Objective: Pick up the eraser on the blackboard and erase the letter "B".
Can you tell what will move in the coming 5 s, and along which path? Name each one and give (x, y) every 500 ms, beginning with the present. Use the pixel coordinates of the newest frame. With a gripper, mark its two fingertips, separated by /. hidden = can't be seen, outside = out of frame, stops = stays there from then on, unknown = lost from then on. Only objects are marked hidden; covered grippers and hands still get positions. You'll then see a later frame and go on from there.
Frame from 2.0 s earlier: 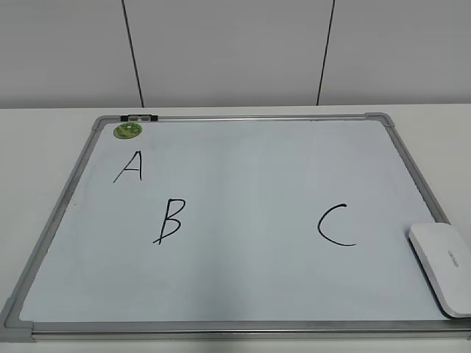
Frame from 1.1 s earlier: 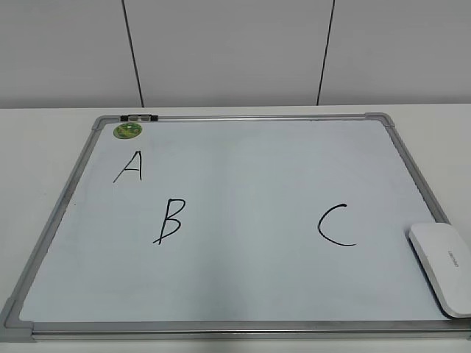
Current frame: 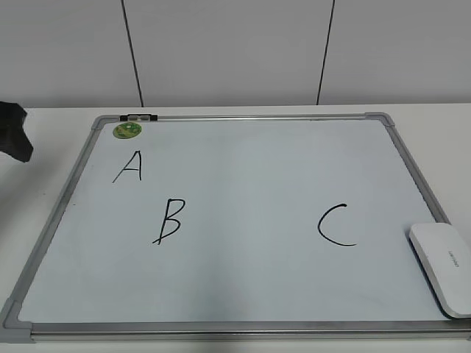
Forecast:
robot's left gripper: (22, 133)/(59, 132) (67, 156)/(91, 156) (82, 176)/(101, 176) (88, 182)/(104, 181) (87, 182)/(102, 182) (85, 182)/(100, 181) (95, 187)/(100, 187) stops

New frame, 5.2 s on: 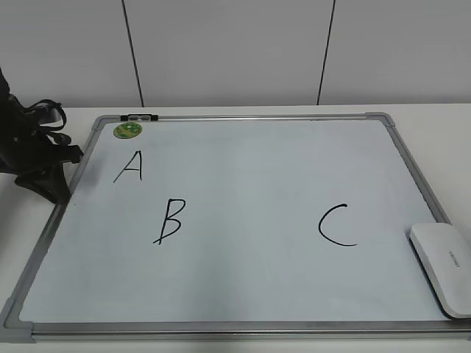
white eraser: (447, 269) (447, 269) (447, 269) (447, 269) (447, 269) (447, 266) (425, 240) (329, 196) (250, 191) (217, 203) (203, 202)
robot's right gripper: outside outside (451, 261)/outside (434, 263)/outside (427, 268)/outside (429, 271)/(467, 266) (423, 249)/(461, 244) (303, 196)/(335, 181) (229, 188)/(260, 172) (191, 208)/(220, 189) (182, 206)/(209, 188)

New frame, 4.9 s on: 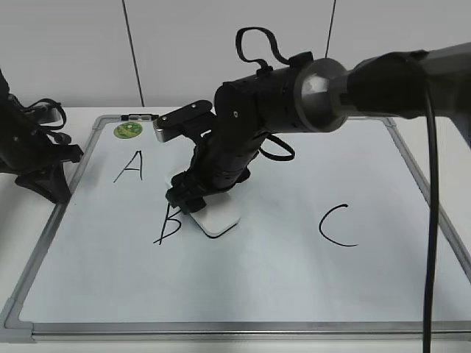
white eraser: (205, 203) (198, 200) (177, 215) (152, 234) (165, 225) (197, 200) (236, 167) (314, 146) (404, 159) (412, 168) (413, 178)
robot's right gripper: (183, 206)/(210, 188) (178, 206)/(205, 188) (160, 220)/(186, 199) (121, 253)/(148, 225) (131, 244)/(159, 219) (180, 210)/(207, 192) (207, 177)/(234, 158) (285, 144)/(316, 130) (376, 153)/(411, 147) (403, 154)/(439, 152) (398, 171)/(432, 169)

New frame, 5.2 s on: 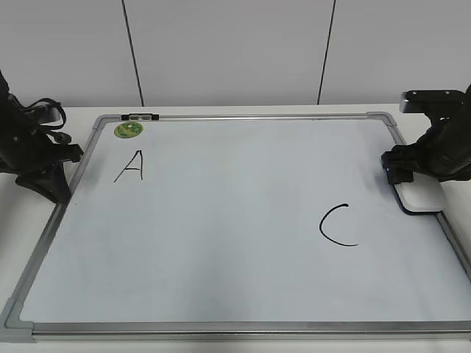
robot's left gripper: (97, 188)/(100, 187) (97, 188)/(99, 187) (85, 187)/(102, 186) (55, 141)/(83, 138) (7, 79)/(39, 74) outside outside outside outside outside outside
robot's right gripper: (395, 177)/(428, 176) (391, 176)/(428, 174) (400, 152)/(439, 150) (432, 127)/outside outside outside outside stops

